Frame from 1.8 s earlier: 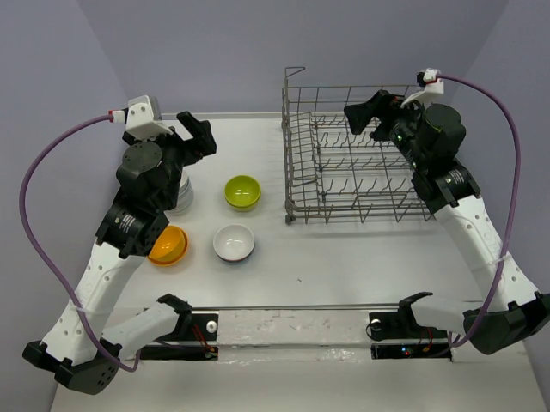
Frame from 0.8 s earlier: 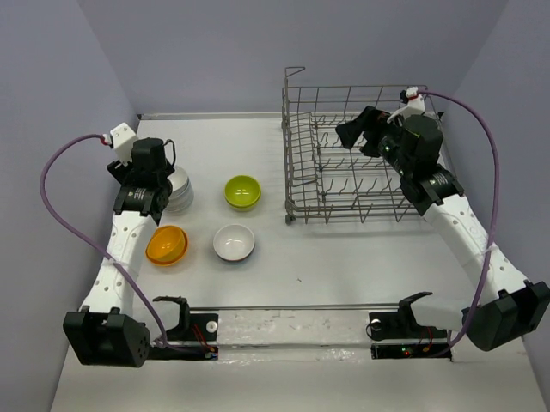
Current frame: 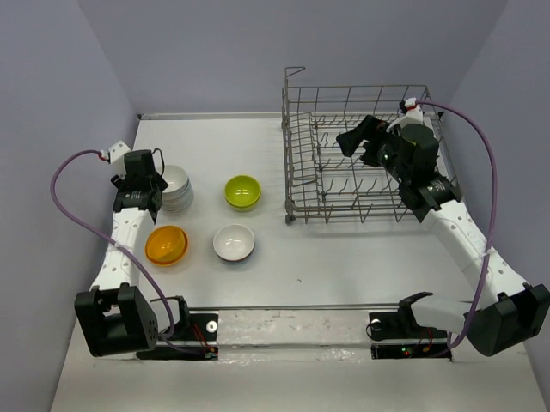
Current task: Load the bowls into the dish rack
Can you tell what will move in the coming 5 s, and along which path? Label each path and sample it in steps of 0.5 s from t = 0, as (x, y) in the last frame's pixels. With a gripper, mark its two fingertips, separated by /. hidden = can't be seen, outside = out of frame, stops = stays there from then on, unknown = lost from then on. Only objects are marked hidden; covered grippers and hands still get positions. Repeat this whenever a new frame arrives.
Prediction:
white bowl: (171, 182) (171, 182) (170, 174) (169, 166) (176, 152) (217, 142) (259, 132) (292, 125) stops
robot's left gripper: (140, 193)/(153, 183) (146, 192)/(154, 187) (150, 191)/(152, 189) (150, 189)/(150, 189) (147, 153)/(147, 153) (224, 105)/(224, 105) (262, 115)/(262, 115) (273, 121)/(273, 121) stops
robot's right gripper: (339, 136)/(363, 142) (339, 138)/(363, 145) (339, 140)/(363, 147) (339, 139)/(363, 146) (334, 125)/(359, 131) (305, 106)/(330, 110) (305, 121)/(330, 124) (309, 123)/(329, 125) (313, 115)/(328, 117) (313, 116)/(325, 117) (312, 128)/(323, 129)

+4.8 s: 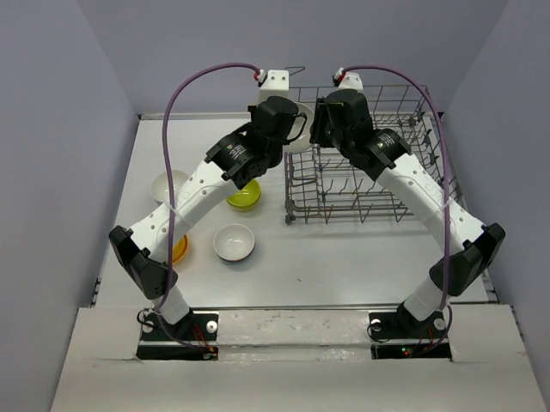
white bowl: (294, 128) (297, 129) (299, 130) (299, 130) (299, 131) (299, 131) (299, 131) (299, 130) (308, 130) (321, 125) hidden
robot's left gripper: (271, 122)/(271, 122) (273, 123)/(273, 123) (275, 125)/(275, 125) (274, 125)/(274, 125) (274, 125)/(274, 125) (274, 125)/(274, 125) (274, 126)/(274, 126) (273, 125)/(273, 125) (260, 117)/(288, 118) (210, 126)/(248, 125) (220, 176)/(253, 179)
robot's right gripper: (312, 127)/(323, 128) (313, 127)/(322, 127) (315, 128)/(320, 128) (315, 128)/(320, 129) (314, 130)/(320, 130) (314, 130)/(319, 130) (311, 132)/(317, 133) (314, 132)/(314, 132) (324, 133)/(324, 133) (381, 116)/(381, 116) (456, 134)/(456, 134)

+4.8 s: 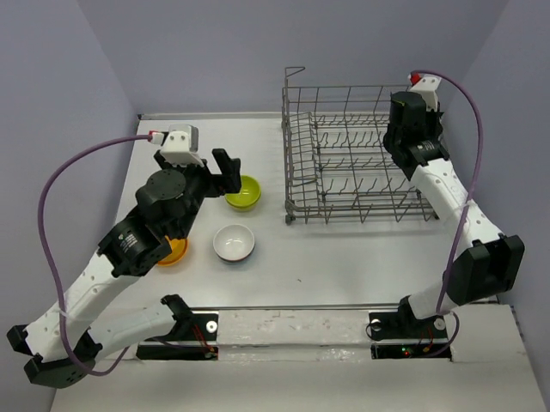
white bowl: hidden (454, 134) (451, 140) (450, 147) (445, 154) (446, 153) (450, 150) (445, 152) (437, 156) (434, 157) (430, 159)
robot's left gripper: (206, 158)/(241, 159) (221, 176)/(252, 179) (224, 184)/(254, 188) (228, 184)/(258, 188) (231, 186)/(261, 192) (235, 188)/(265, 195) (237, 190)/(267, 197) stops
robot's right gripper: (440, 127)/(441, 127) (474, 131)/(474, 132) (461, 137)/(462, 137) (464, 139)/(464, 139) (459, 142)/(460, 142) (457, 143)/(457, 142) (461, 140)/(461, 140) (453, 140)/(453, 140) (445, 147)/(445, 147) (446, 145)/(447, 145) (440, 148)/(440, 148)

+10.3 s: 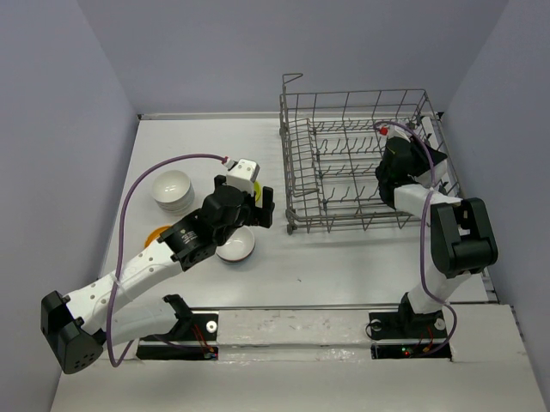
white bowl: (430, 167) (428, 169) (426, 171) (423, 172) (422, 174) (420, 176) (419, 177) (419, 177) hidden (419, 177) (419, 177)
robot's left gripper: (244, 195)/(273, 204) (244, 195)/(273, 204) (244, 195)/(273, 203) (244, 195)/(273, 203) (244, 195)/(273, 203) (244, 195)/(273, 203) (238, 192)/(267, 199) (191, 186)/(219, 179) (160, 205)/(183, 188) (151, 206)/(165, 188) (159, 202)/(169, 189)
robot's right gripper: (441, 158)/(446, 155) (439, 160)/(445, 156) (434, 161)/(440, 157) (429, 164)/(437, 159) (421, 164)/(431, 157) (407, 163)/(419, 157) (405, 136)/(424, 135) (381, 134)/(400, 140) (357, 147)/(375, 152) stops

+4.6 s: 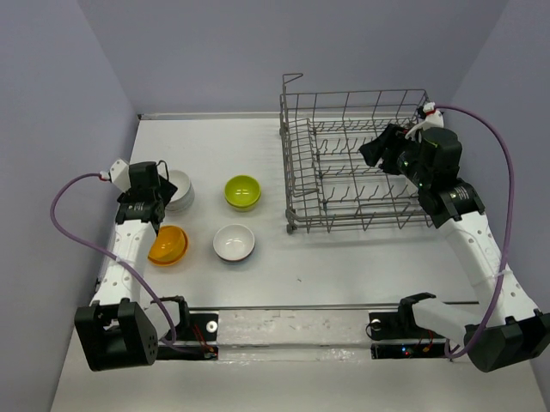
white bowl: (172, 188) (172, 188) (172, 188) (172, 188) (172, 188) (175, 186) (176, 177) (174, 164) (200, 155) (222, 156) (231, 161)
robot's left gripper: (153, 204)/(166, 188) (159, 203)/(169, 190) (156, 207)/(166, 192) (159, 210)/(168, 197) (161, 207)/(167, 198) (161, 201)/(162, 200) (160, 191)/(160, 191) (157, 176)/(157, 176) (181, 154)/(181, 154) (200, 160)/(200, 160) (211, 164)/(211, 164)
robot's right gripper: (359, 147)/(377, 151) (358, 148)/(376, 152) (357, 148)/(375, 152) (356, 149)/(375, 152) (356, 149)/(375, 152) (355, 149)/(374, 153) (354, 150)/(372, 154) (338, 149)/(356, 152) (258, 141)/(280, 137) (250, 143)/(272, 138) (247, 144)/(269, 139)

